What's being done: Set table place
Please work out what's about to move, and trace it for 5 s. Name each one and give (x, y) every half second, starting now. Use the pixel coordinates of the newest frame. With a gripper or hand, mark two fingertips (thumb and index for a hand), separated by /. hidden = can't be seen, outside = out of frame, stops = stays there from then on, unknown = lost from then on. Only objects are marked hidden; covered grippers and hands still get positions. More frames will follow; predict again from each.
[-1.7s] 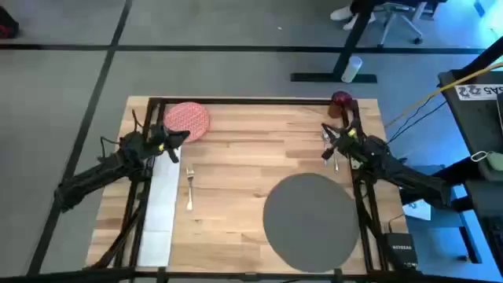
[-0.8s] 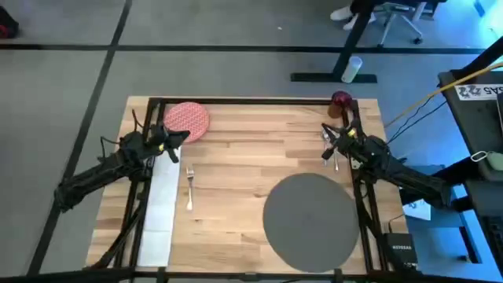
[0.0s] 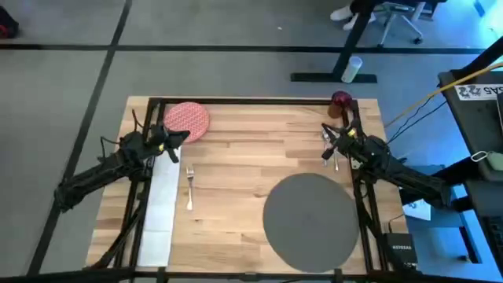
round gray placemat: (311, 222) (311, 222) (311, 222) (311, 222) (311, 222) (311, 222) (311, 222) (311, 222) (311, 222) (309, 223) (297, 214)
right gripper: (321, 124)/(324, 123) (321, 124)/(324, 123) (321, 124)/(324, 123) (321, 124)/(324, 123) (320, 125)/(323, 124) (318, 129)/(320, 127) (304, 135)/(311, 133) (281, 149)/(296, 149) (283, 174)/(295, 176) (282, 182)/(288, 184) (276, 176)/(279, 178)

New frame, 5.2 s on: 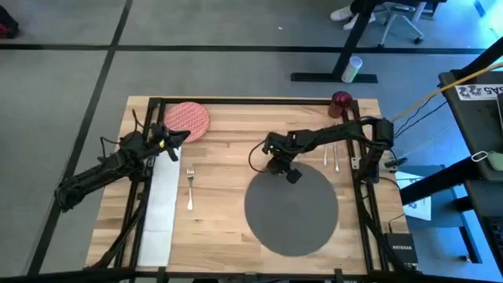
round gray placemat: (291, 208) (286, 201) (280, 194) (275, 187) (272, 177) (270, 167) (268, 160) stops
left gripper: (191, 132)/(189, 134) (193, 138)/(191, 140) (194, 144)/(193, 146) (196, 149)/(195, 152) (197, 152)/(196, 154) (198, 156)/(197, 158) (200, 162)/(200, 165) (204, 178)/(203, 180) (200, 187)/(189, 191) (198, 187)/(185, 189) (195, 187)/(186, 188)
right gripper: (271, 171)/(275, 173) (270, 168)/(274, 170) (269, 166)/(272, 167) (267, 163)/(271, 164) (269, 149)/(272, 150) (269, 137)/(273, 138) (267, 127)/(271, 129) (266, 128)/(274, 131) stops

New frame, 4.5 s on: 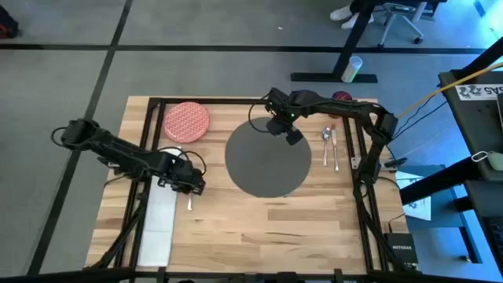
silver fork: (190, 186) (190, 187) (189, 187) (195, 179) (205, 166) (211, 149) (221, 143) stops
left gripper: (198, 187)/(185, 189) (195, 187)/(186, 188) (192, 186)/(187, 187) (197, 178)/(194, 178) (206, 164)/(203, 164) (213, 147)/(210, 147) (222, 141)/(219, 141) (224, 142)/(219, 140) (226, 143)/(218, 140) (223, 151)/(213, 147) (208, 170)/(197, 165)

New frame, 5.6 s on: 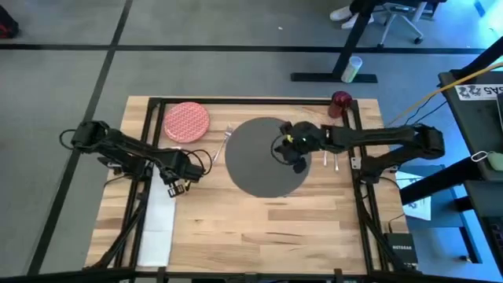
white napkin: (160, 205) (162, 205) (179, 201) (182, 200) (183, 200) (191, 208) (195, 207) (196, 208) (196, 215) stops
left gripper: (186, 179)/(175, 177) (179, 182)/(175, 181) (196, 176)/(192, 175) (192, 200)/(183, 201) (189, 224)/(182, 225) (199, 234)/(195, 235) (209, 236)/(202, 238) (205, 251)/(195, 254) (204, 261)/(198, 264) (208, 266)/(200, 269) (208, 269)/(200, 272)

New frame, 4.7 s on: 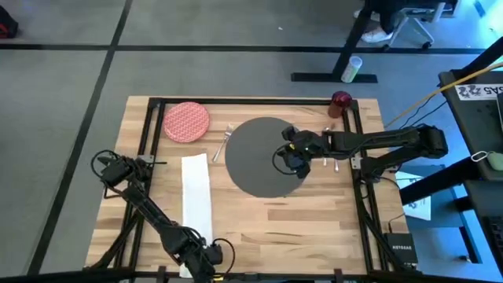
white napkin: (196, 215) (196, 215) (197, 213) (197, 211) (198, 210) (201, 216) (204, 222) (205, 221) stops
left gripper: (210, 268)/(200, 271) (207, 270)/(200, 273) (206, 270)/(201, 272) (206, 267)/(202, 269) (207, 265)/(203, 266) (206, 264)/(202, 265) (205, 263)/(201, 264) (210, 226)/(206, 225) (218, 214)/(209, 212) (222, 218)/(211, 216) (225, 225)/(214, 223)
right gripper: (279, 155)/(285, 160) (279, 155)/(285, 160) (279, 155)/(285, 160) (279, 155)/(285, 160) (279, 155)/(285, 160) (279, 155)/(285, 160) (279, 155)/(285, 160) (279, 155)/(285, 160) (278, 157)/(285, 162) (275, 163)/(281, 168) (270, 170)/(277, 175)

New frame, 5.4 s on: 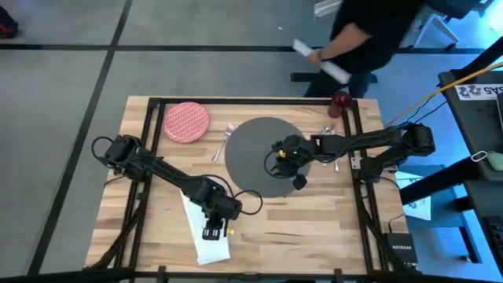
white napkin: (205, 218) (205, 218) (205, 218) (205, 218) (206, 218) (203, 212) (201, 207) (200, 202) (200, 199) stops
left gripper: (224, 222)/(214, 221) (224, 222)/(215, 221) (223, 221)/(218, 220) (221, 221)/(217, 220) (220, 222)/(216, 221) (213, 210)/(209, 209) (208, 196)/(204, 196) (207, 185)/(203, 185) (207, 178)/(202, 178) (208, 179)/(201, 180) (206, 182)/(196, 184)
human hand: (310, 53)/(310, 61) (231, 50)/(232, 58) (159, 47)/(161, 55) (120, 47)/(124, 55) outside outside outside outside outside outside outside

